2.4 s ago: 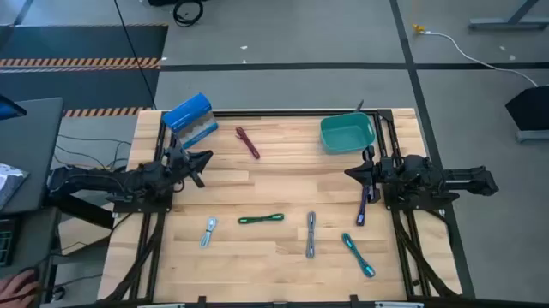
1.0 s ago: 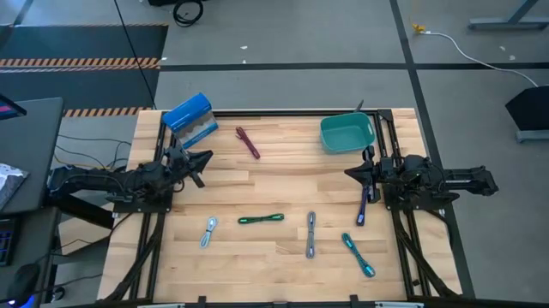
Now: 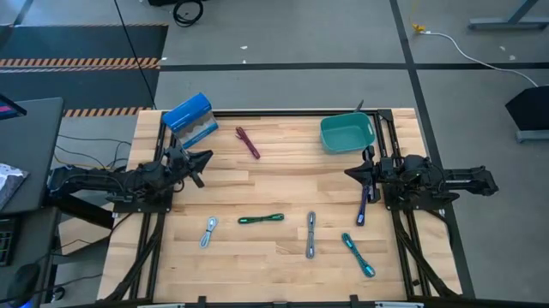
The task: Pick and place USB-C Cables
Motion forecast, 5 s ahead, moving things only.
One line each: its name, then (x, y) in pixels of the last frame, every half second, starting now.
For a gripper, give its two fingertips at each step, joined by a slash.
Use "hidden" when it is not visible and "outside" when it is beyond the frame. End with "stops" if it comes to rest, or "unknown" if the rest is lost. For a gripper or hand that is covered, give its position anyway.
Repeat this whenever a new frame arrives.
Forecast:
navy blue coiled cable: (363, 205) (363, 205) (363, 205) (363, 205) (363, 205) (363, 205) (363, 205) (363, 205) (363, 205) (362, 207) (348, 200)
robot's left gripper: (212, 152)/(213, 153) (199, 135)/(198, 136) (212, 106)/(213, 108) (224, 96)/(225, 99) (229, 116)/(232, 120) (210, 125)/(218, 130) (210, 146)/(218, 152) (215, 156)/(223, 163) (215, 161)/(223, 167) stops
robot's right gripper: (344, 171)/(344, 170) (370, 135)/(370, 135) (379, 98)/(379, 98) (319, 71)/(319, 71) (273, 143)/(277, 138) (309, 183)/(317, 175) (327, 194)/(336, 188) (356, 200)/(366, 196) (359, 206)/(370, 203) (358, 206)/(364, 203) (347, 199)/(348, 199)

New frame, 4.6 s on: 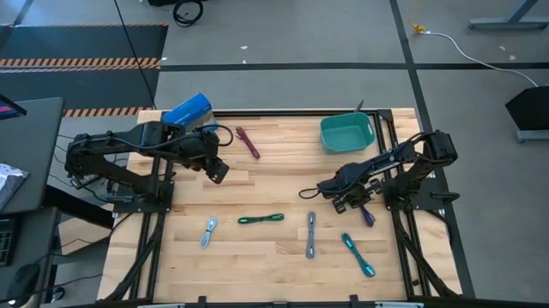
navy blue coiled cable: (362, 208) (343, 197) (343, 145) (349, 123) (352, 131) (349, 135) (345, 140) stops
robot's left gripper: (215, 162)/(223, 168) (215, 162)/(223, 168) (220, 161)/(228, 167) (220, 161)/(228, 167) (220, 161)/(228, 167) (220, 161)/(228, 167) (220, 161)/(228, 167) (220, 161)/(228, 167) (225, 165)/(232, 171) (233, 179)/(236, 188) (237, 190)/(240, 198)
robot's right gripper: (360, 205)/(361, 205) (340, 195)/(340, 195) (337, 142)/(337, 141) (345, 123)/(345, 122) (350, 132)/(350, 131) (346, 132)/(346, 129) (346, 135)/(348, 128) (339, 140)/(344, 134) (322, 164)/(328, 160) (329, 211)/(335, 205) (345, 237)/(351, 231)

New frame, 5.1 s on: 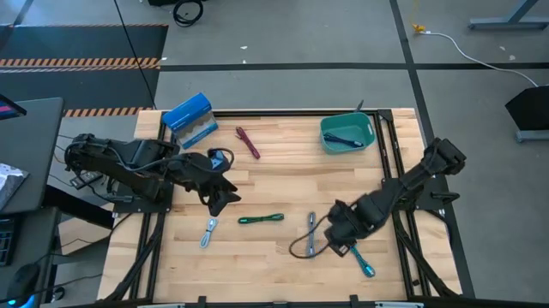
teal coiled cable: (359, 255) (359, 255) (359, 255) (359, 255) (359, 255) (359, 248) (350, 221) (350, 159) (353, 128) (356, 126) (349, 131)
robot's left gripper: (236, 190)/(240, 199) (235, 193)/(240, 200) (236, 193)/(241, 199) (238, 192)/(243, 199) (237, 195)/(242, 201) (237, 195)/(242, 201) (243, 198)/(246, 204) (261, 175)/(260, 187) (261, 153)/(263, 163) (259, 148)/(262, 155) (260, 149)/(262, 155)
robot's right gripper: (348, 239)/(354, 233) (356, 253)/(362, 246) (349, 255)/(355, 249) (348, 250)/(355, 244) (350, 247)/(356, 242) (354, 243)/(355, 242) (341, 215)/(342, 214) (338, 155)/(339, 154) (343, 126)/(344, 124) (348, 125)/(349, 123) (339, 127)/(339, 126)

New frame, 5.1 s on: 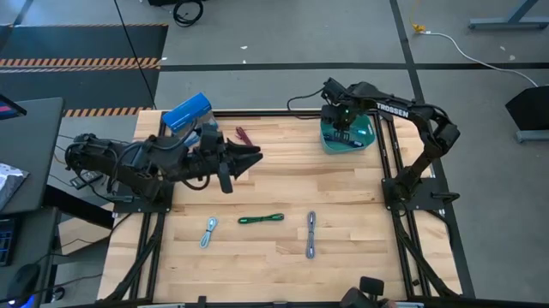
teal coiled cable: (347, 132) (344, 136) (344, 136) (339, 137) (338, 138) (338, 138) (338, 138) hidden hidden (338, 138) (338, 138)
robot's left gripper: (260, 148)/(262, 153) (260, 133)/(263, 138) (265, 151)/(266, 157) (262, 142)/(265, 146) (264, 147)/(266, 151) (253, 164)/(256, 168) (244, 164)/(249, 168) (244, 160)/(249, 163) (227, 164)/(232, 169) (226, 167)/(229, 174) (229, 169)/(232, 176)
robot's right gripper: (337, 128)/(337, 126) (334, 134)/(334, 132) (334, 134)/(334, 131) (332, 128)/(333, 122) (339, 132)/(345, 124) (329, 130)/(339, 122) (328, 139)/(336, 130) (315, 147)/(322, 139) (309, 175)/(317, 170) (312, 214)/(323, 213) (306, 233)/(317, 231)

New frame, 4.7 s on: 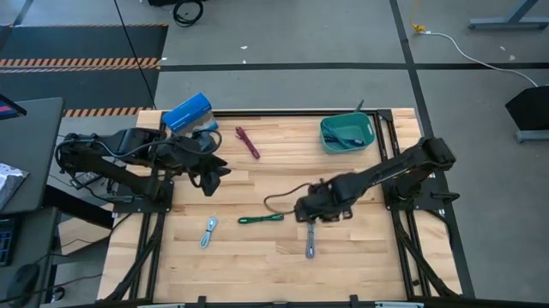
gray coiled cable: (311, 235) (311, 235) (314, 233) (326, 204) (337, 177) (344, 151) (350, 128) (348, 131) (347, 134) stops
robot's left gripper: (227, 164)/(231, 171) (228, 172)/(232, 178) (227, 177)/(232, 182) (236, 173)/(239, 178) (245, 161)/(247, 168) (245, 161)/(247, 166) (243, 146)/(245, 150) (244, 141)/(247, 146) (245, 138)/(248, 146) stops
robot's right gripper: (310, 221)/(322, 221) (307, 238)/(318, 235) (315, 236)/(317, 235) (325, 215)/(325, 214) (342, 174)/(342, 173) (350, 141)/(350, 140) (349, 127)/(349, 127) (346, 130)/(346, 130) (347, 133)/(348, 132) stops

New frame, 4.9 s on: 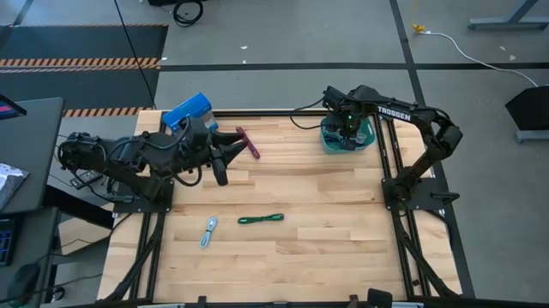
robot's left gripper: (243, 135)/(248, 141) (244, 135)/(248, 142) (245, 141)/(249, 148) (243, 154)/(246, 160) (242, 162)/(245, 169) (242, 164)/(245, 170) (242, 164)/(245, 170) (231, 171)/(235, 177) (216, 158)/(223, 160) (211, 176)/(218, 177) (208, 211)/(216, 213)
robot's right gripper: (345, 136)/(345, 135) (345, 137)/(346, 133) (342, 139)/(345, 130) (339, 152)/(343, 144) (351, 151)/(357, 145) (350, 148)/(356, 142) (350, 151)/(356, 145) (349, 154)/(355, 148) (341, 162)/(346, 155) (314, 159)/(318, 152) (310, 179)/(313, 171)

